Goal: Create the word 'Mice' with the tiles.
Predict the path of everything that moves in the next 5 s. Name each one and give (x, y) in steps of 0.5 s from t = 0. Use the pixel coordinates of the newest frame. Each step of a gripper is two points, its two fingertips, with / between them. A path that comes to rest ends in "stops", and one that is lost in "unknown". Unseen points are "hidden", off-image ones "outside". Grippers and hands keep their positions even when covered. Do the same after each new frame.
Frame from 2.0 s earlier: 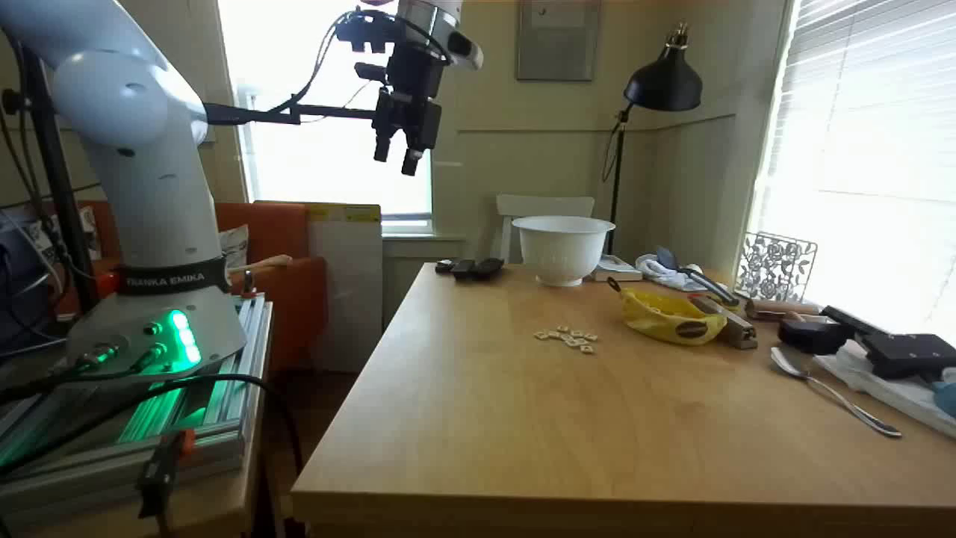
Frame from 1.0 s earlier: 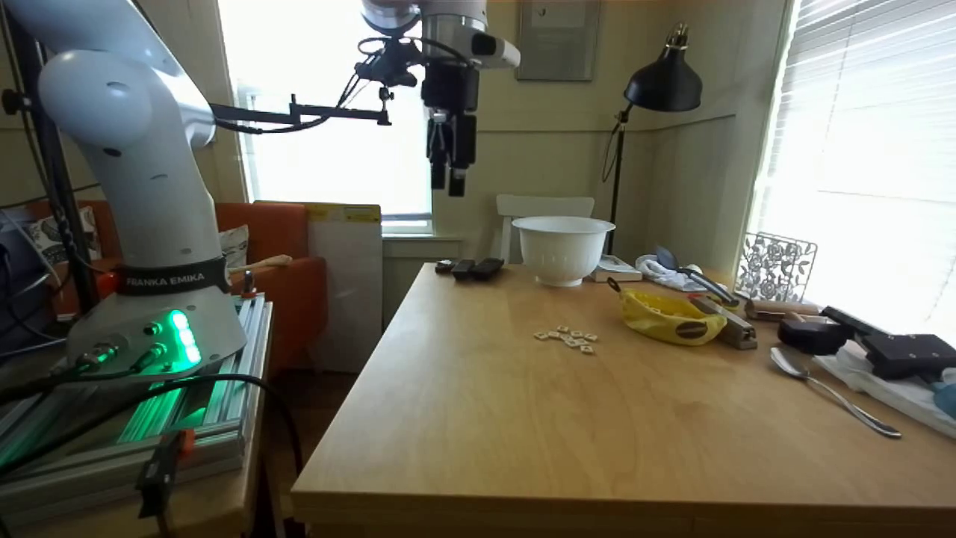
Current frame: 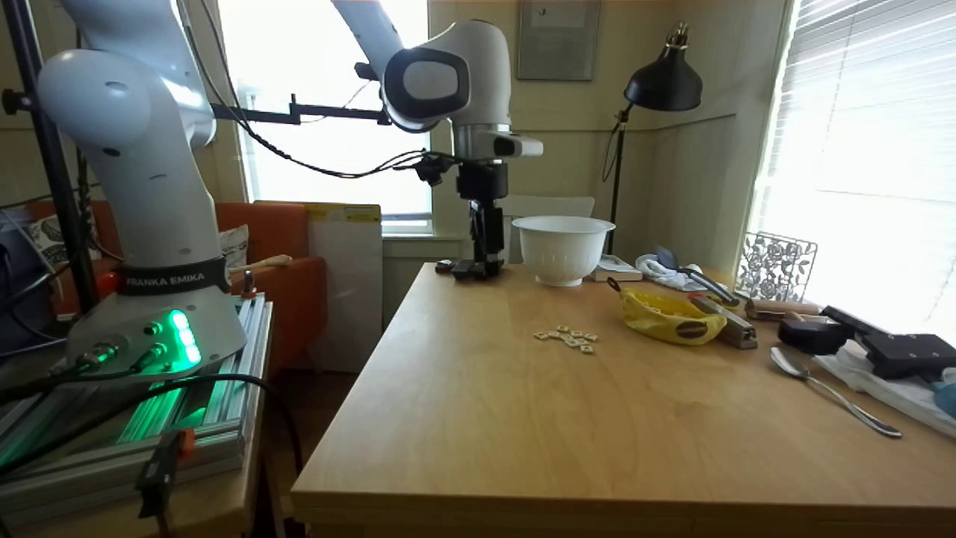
gripper: (493, 276)/(483, 263) (502, 270)/(493, 256) (513, 282)/(504, 266) (528, 300)/(523, 292) (536, 318)/(536, 318) (544, 325)/(544, 325) (542, 330)/(542, 330) (540, 332)/(540, 332) (539, 329)/(538, 328) stops

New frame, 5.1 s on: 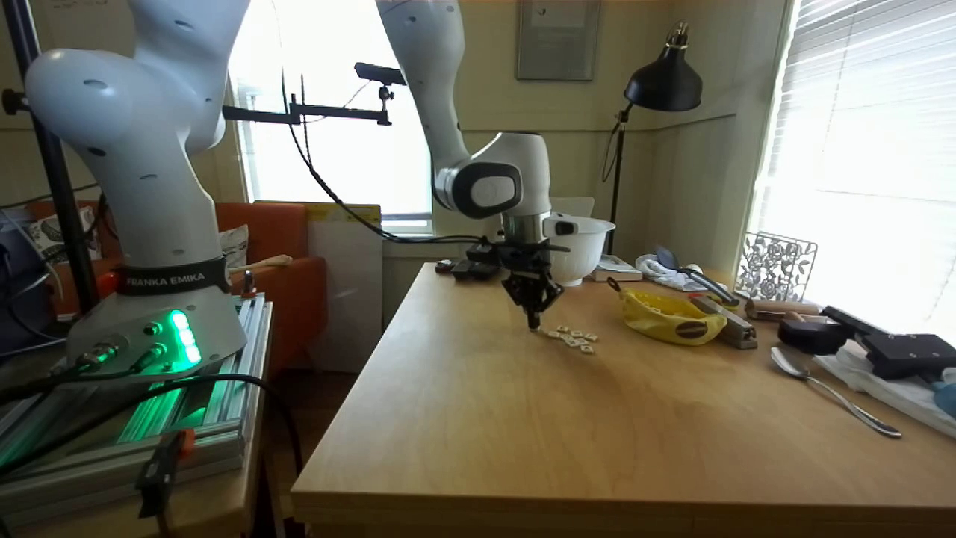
gripper: (535, 326)/(535, 325) (538, 327)/(537, 327) (538, 326)/(538, 326) (542, 326)/(542, 326) (554, 328)/(554, 328) (554, 332)/(553, 332) (554, 332)/(553, 332) (551, 333)/(550, 333) (543, 333)/(543, 333) stops

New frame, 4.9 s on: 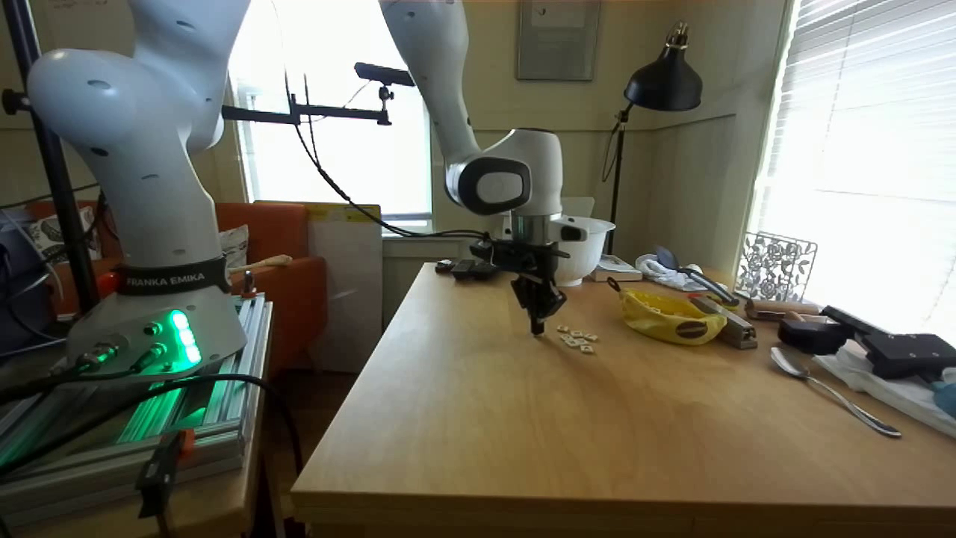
gripper: (539, 332)/(538, 332) (536, 330)/(536, 330) (536, 330)/(536, 329) (537, 329)/(536, 329) (542, 324)/(542, 324) (553, 322)/(552, 322) (562, 327)/(562, 327) (570, 334)/(569, 334) (572, 335)/(571, 335) (562, 331)/(562, 331) (556, 333)/(556, 332)

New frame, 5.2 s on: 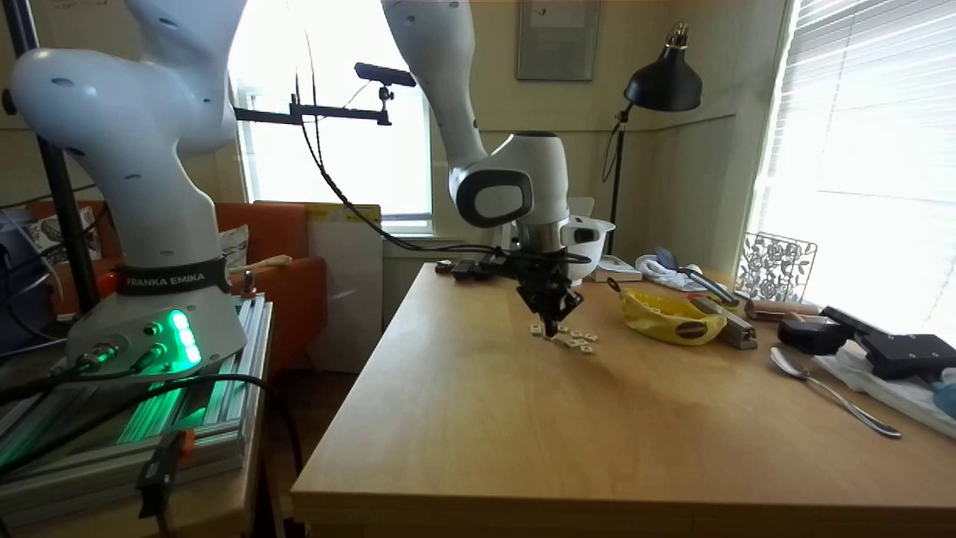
cream letter tile: (553, 338) (540, 338) stops

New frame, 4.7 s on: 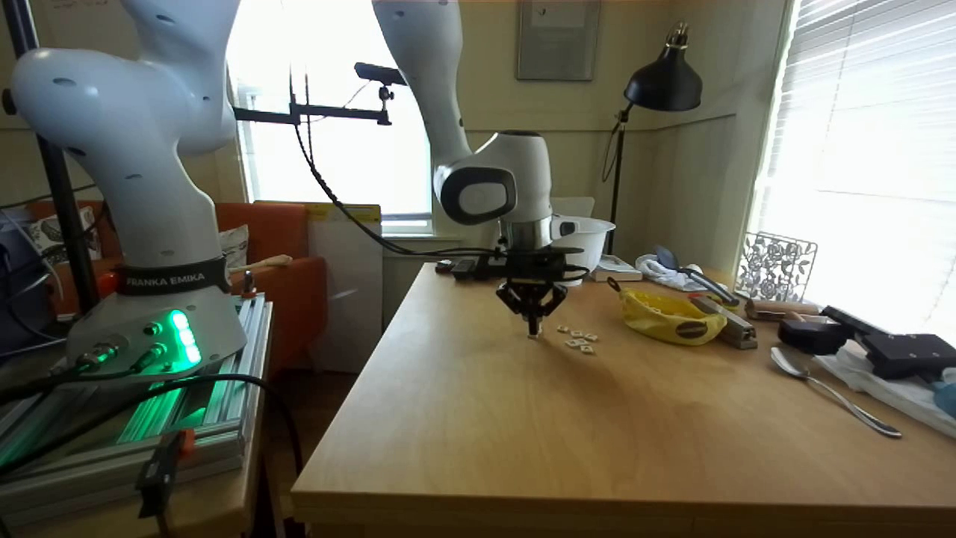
cream letter tile: (563, 329) (563, 329) (563, 329) (563, 329) (563, 329) (563, 329) (563, 329) (566, 332) (560, 336) (551, 340) (544, 341)
gripper: (535, 331)/(535, 331) (535, 331)/(535, 331) (539, 326)/(538, 326) (545, 323)/(545, 323) (557, 315)/(556, 315) (564, 318)/(564, 318) (568, 324)/(567, 324) (572, 327)/(571, 327) (566, 331)/(566, 331) (557, 338)/(556, 337) (550, 340)/(550, 340)

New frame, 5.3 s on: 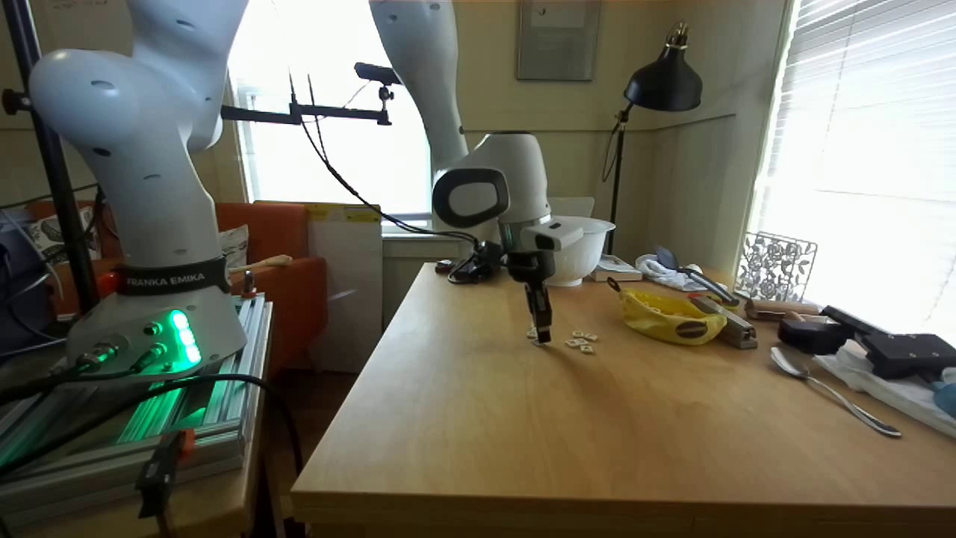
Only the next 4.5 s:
gripper: (545, 340)/(545, 339) (542, 340)/(542, 340) (540, 340)/(540, 340) (538, 340)/(538, 340) (537, 339)/(538, 339) (537, 339)/(537, 339) (537, 339)/(537, 339) (538, 338)/(538, 338) (547, 326)/(547, 326) (547, 316)/(547, 316)

